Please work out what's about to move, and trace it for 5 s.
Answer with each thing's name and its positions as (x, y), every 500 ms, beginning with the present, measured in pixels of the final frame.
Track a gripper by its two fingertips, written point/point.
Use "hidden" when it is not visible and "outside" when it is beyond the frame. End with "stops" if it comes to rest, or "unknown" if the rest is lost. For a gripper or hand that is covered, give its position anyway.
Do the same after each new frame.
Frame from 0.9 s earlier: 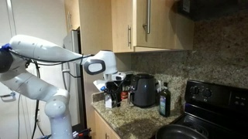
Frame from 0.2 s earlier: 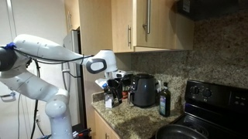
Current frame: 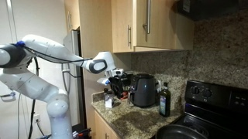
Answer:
gripper: (123, 97)/(117, 95) (121, 93)/(115, 92) (125, 87)/(119, 87) (125, 89)/(119, 88) (125, 87)/(119, 87) (125, 86)/(120, 86) (127, 86)/(121, 86) (126, 89)/(120, 88) (128, 88)/(122, 87) stops

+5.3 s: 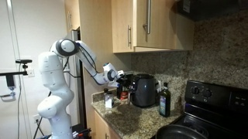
gripper: (128, 88)/(122, 88) (127, 89)/(121, 88) (128, 88)/(122, 87) (130, 86)/(124, 85) (132, 87)/(127, 85) (132, 88)/(126, 86) stops

